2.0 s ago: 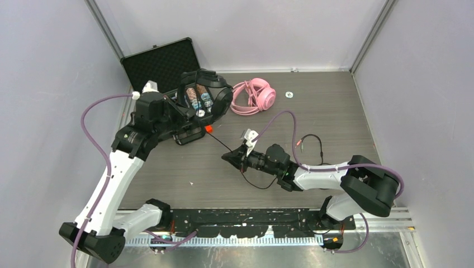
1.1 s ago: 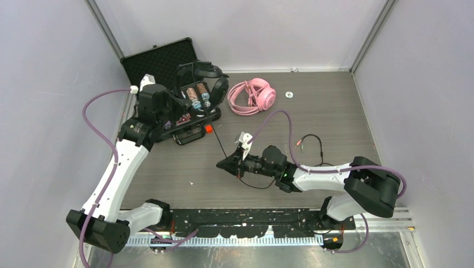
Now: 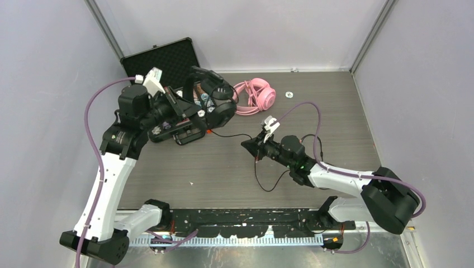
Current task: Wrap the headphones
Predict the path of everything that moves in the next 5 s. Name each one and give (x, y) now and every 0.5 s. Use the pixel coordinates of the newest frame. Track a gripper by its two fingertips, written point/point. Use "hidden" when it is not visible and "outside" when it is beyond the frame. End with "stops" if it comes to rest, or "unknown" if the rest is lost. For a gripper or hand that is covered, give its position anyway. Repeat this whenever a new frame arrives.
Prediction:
black headphones: (210, 97) (202, 97) (193, 98) (209, 103) (225, 108) (230, 107) (237, 109) (241, 121) (246, 154) (235, 162) (234, 161)
robot's left gripper: (200, 107)/(200, 107) (206, 117)/(206, 117) (172, 109)/(173, 109) (171, 113)/(171, 113) (211, 112)/(212, 112) (220, 109)/(221, 109) (227, 111)/(227, 111) (229, 117)/(229, 117) (236, 145)/(237, 146) (228, 142)/(228, 142) (232, 136)/(232, 137)
robot's right gripper: (243, 142)/(243, 142) (252, 133)/(252, 133) (280, 126)/(281, 126) (272, 119)/(283, 118) (236, 136)/(239, 126) (239, 145)/(241, 133) (237, 156)/(240, 141) (233, 141)/(233, 141) (243, 131)/(243, 131) (251, 152)/(251, 152) (252, 161)/(252, 161)

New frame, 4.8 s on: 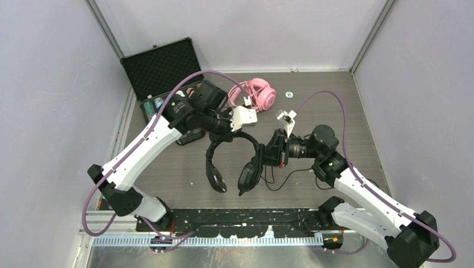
black headphones: (235, 163) (232, 156) (231, 151) (227, 149) (226, 146) (228, 144) (230, 138) (229, 133) (226, 125) (225, 121) (225, 116)
robot's left gripper: (232, 140)/(233, 141) (231, 129)/(231, 130) (231, 120)/(231, 121) (219, 122)/(219, 123) (207, 128)/(207, 129) (206, 138)/(207, 138) (207, 138)/(208, 138) (209, 137)/(210, 137) (206, 133)/(207, 132) (204, 131)/(205, 131) (205, 127)/(206, 127)
robot's right gripper: (252, 159)/(252, 158) (254, 165)/(254, 165) (250, 160)/(250, 160) (248, 149)/(248, 149) (239, 132)/(239, 133) (230, 132)/(231, 132) (228, 139)/(230, 140) (223, 143)/(224, 143) (219, 149)/(220, 149) (219, 153)/(219, 153) (219, 156)/(220, 155)

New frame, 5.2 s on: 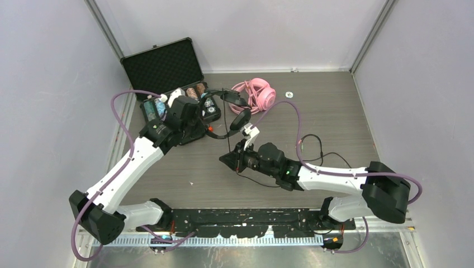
black headphones: (226, 113) (224, 109) (221, 105) (218, 102) (217, 105) (218, 116) (216, 100) (219, 102) (221, 105) (220, 131) (221, 146)
robot's left gripper: (207, 126)/(207, 125) (208, 122)/(209, 121) (207, 121)/(207, 120) (203, 116)/(203, 116) (203, 113)/(204, 112) (204, 117)/(205, 118) (201, 104)/(202, 104) (207, 90)/(207, 90) (213, 100)/(213, 100) (209, 123)/(210, 123) (211, 126)/(212, 126)
robot's right gripper: (220, 158)/(221, 157) (220, 163)/(221, 162) (219, 172)/(221, 171) (225, 172)/(226, 172) (239, 148)/(239, 148) (245, 130)/(245, 130) (247, 141)/(247, 141) (243, 141)/(244, 141) (244, 132)/(244, 132) (249, 133)/(250, 133) (249, 142)/(249, 142)

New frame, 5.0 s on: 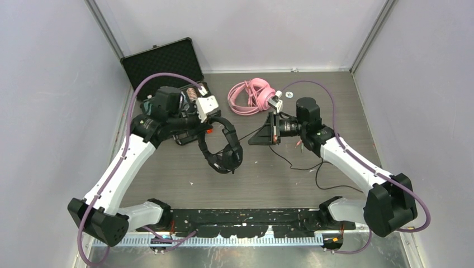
black headphones: (221, 146) (220, 145) (216, 143) (212, 141) (213, 132) (217, 121) (221, 110) (221, 104) (220, 109) (219, 129) (215, 144)
robot's left gripper: (211, 125)/(212, 126) (211, 124)/(211, 125) (204, 121)/(204, 122) (194, 124)/(195, 124) (188, 128)/(189, 128) (193, 131)/(194, 130) (201, 121)/(202, 121) (204, 117)/(204, 117) (201, 111)/(202, 111) (199, 122)/(200, 123) (199, 129)/(200, 130)
robot's right gripper: (249, 141)/(250, 141) (245, 143)/(245, 143) (239, 143)/(239, 143) (232, 141)/(232, 141) (218, 139)/(218, 140) (210, 150)/(210, 150) (219, 162)/(220, 161) (222, 174)/(223, 173) (233, 170)/(233, 170) (247, 137)/(247, 137) (255, 123)/(255, 123)

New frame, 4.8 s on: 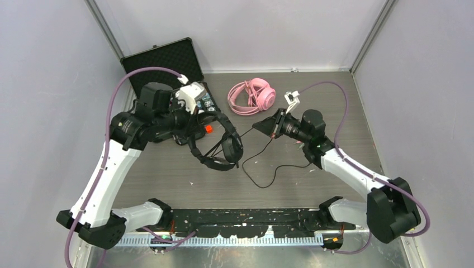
black headphones: (217, 142) (212, 147) (209, 143) (211, 132) (218, 119) (220, 111) (219, 106) (218, 103) (217, 104) (218, 129) (217, 146)
robot's left gripper: (200, 128)/(201, 128) (197, 130)/(198, 130) (190, 125)/(191, 126) (188, 125)/(189, 125) (195, 121)/(196, 120) (196, 117)/(197, 117) (198, 113)/(199, 113) (198, 109)/(199, 109) (200, 109)/(201, 109) (208, 125)/(208, 125) (204, 132)/(204, 133)
robot's right gripper: (254, 125)/(254, 125) (255, 123)/(255, 123) (247, 134)/(247, 134) (217, 151)/(217, 151) (212, 159)/(212, 159) (212, 167)/(212, 166) (217, 174)/(218, 174) (221, 178)/(221, 178) (236, 159)/(236, 159) (248, 139)/(248, 139) (249, 123)/(249, 123)

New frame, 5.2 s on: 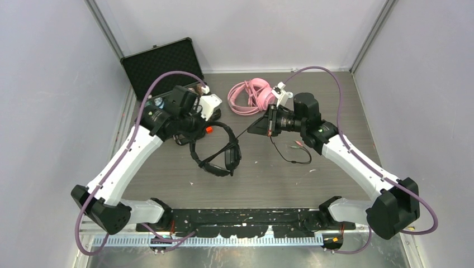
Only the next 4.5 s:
black headphones: (216, 150) (213, 148) (218, 142) (223, 126) (225, 109) (227, 99) (228, 101) (228, 121) (225, 141) (224, 152)
robot's left gripper: (201, 134)/(201, 135) (196, 134)/(197, 135) (197, 132)/(198, 133) (207, 128)/(208, 128) (207, 112)/(208, 112) (210, 109)/(211, 108) (211, 106)/(211, 106) (208, 119)/(209, 119) (210, 129)/(211, 130) (215, 130)/(216, 131)
robot's right gripper: (249, 130)/(249, 130) (242, 138)/(242, 138) (227, 149)/(227, 149) (218, 155)/(218, 155) (224, 168)/(224, 168) (227, 169)/(227, 169) (237, 162)/(237, 162) (249, 147)/(249, 147) (246, 153)/(246, 153) (243, 160)/(243, 160)

